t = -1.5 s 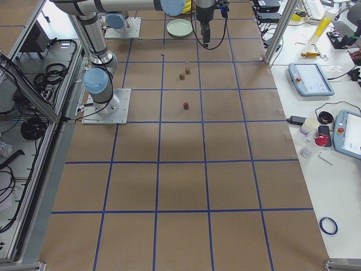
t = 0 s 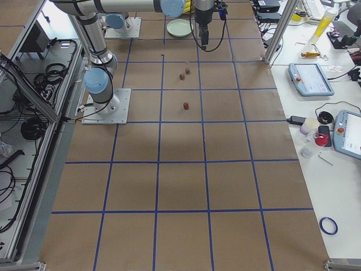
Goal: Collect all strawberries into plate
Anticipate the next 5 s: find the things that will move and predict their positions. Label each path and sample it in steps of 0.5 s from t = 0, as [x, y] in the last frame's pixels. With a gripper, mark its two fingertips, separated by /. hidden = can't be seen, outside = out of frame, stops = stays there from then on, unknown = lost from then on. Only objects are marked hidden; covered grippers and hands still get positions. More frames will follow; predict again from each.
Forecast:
red strawberry: [186, 106] [186, 106] [186, 106] [186, 106] [186, 106] [186, 106] [188, 104] [192, 103] [189, 87] [184, 67] [180, 53]
robot's right gripper: [202, 37]/[204, 49] [202, 38]/[204, 49] [204, 48]/[207, 60] [204, 73]/[207, 85] [191, 93]/[194, 104] [185, 100]/[189, 110] [185, 101]/[188, 110] [188, 103]/[189, 107] [197, 81]/[197, 85] [186, 55]/[185, 59] [181, 52]/[180, 56]

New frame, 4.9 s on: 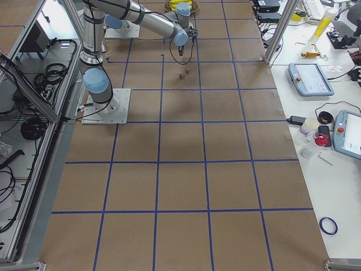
red strawberry: [182, 76] [182, 76] [182, 76] [182, 76] [182, 76] [182, 76] [183, 72] [185, 66] [187, 60] [188, 57] [188, 55]
robot's right gripper: [181, 52]/[180, 55] [182, 50]/[181, 57] [188, 59]/[187, 68] [185, 71]/[188, 80] [179, 73]/[183, 83] [180, 73]/[182, 81] [181, 73]/[183, 80] [185, 73]/[186, 77] [188, 59]/[188, 63] [189, 55]/[188, 58] [191, 49]/[190, 58]

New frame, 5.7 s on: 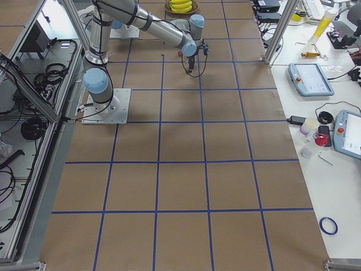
red strawberry: [187, 71] [187, 71] [187, 71] [189, 67] [191, 61] hidden hidden hidden hidden [185, 45] [185, 45]
robot's right gripper: [190, 63]/[190, 72] [189, 68]/[189, 76] [188, 69]/[188, 75] [188, 70]/[188, 74] [192, 60]/[191, 64] [189, 45]/[188, 49] [190, 43]/[187, 49] [191, 38]/[187, 48] [191, 40]/[190, 51] [193, 30]/[194, 41] [196, 32]/[197, 43]

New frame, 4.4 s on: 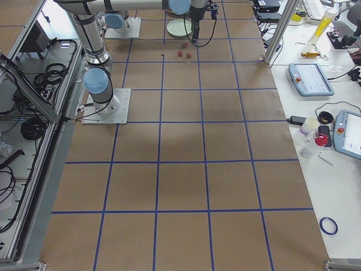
red strawberry: [185, 45] [185, 45] [185, 45] [185, 45] [185, 45] [185, 45] [185, 44] [186, 44] [186, 38] [185, 32] [186, 31]
robot's left gripper: outside outside outside [191, 13]/[192, 19] [186, 32]/[187, 39] [186, 40]/[187, 47] [185, 44]/[186, 47] [188, 39]/[189, 42] [186, 27]/[187, 30] [182, 23]/[182, 28] [188, 23]/[189, 30]

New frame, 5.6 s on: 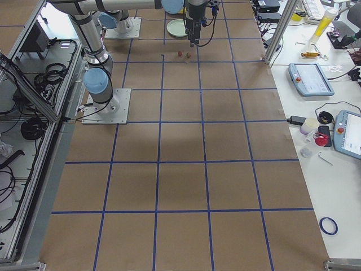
red strawberry: [180, 54] [180, 54] [180, 54] [180, 54] [180, 54] [180, 54] [180, 54] [180, 54] [180, 54] [180, 54] [183, 45]
red strawberry: [188, 55] [188, 55] [189, 51] [190, 37] [186, 32] [180, 31] [173, 30] [174, 31] stops
robot's left gripper: [189, 41]/[192, 48] [189, 51]/[191, 57] [190, 53]/[191, 56] [191, 39]/[192, 41] [184, 25]/[184, 28] [177, 24]/[177, 26] [181, 22]/[182, 30] [180, 37]/[182, 44] [179, 49]/[182, 55] [178, 53]/[180, 57] [182, 47]/[184, 51]

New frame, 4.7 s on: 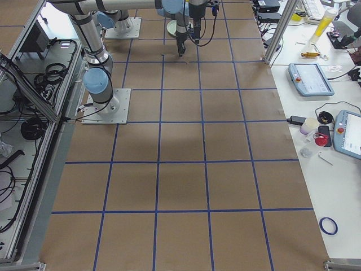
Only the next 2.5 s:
red strawberry: [180, 54] [185, 38] [183, 28] [180, 27] [181, 30] [182, 33]
robot's left gripper: [179, 53]/[180, 56] [185, 39]/[186, 42] [180, 25]/[180, 28] [179, 18]/[180, 25] [186, 2]/[187, 9] outside/[187, 0]

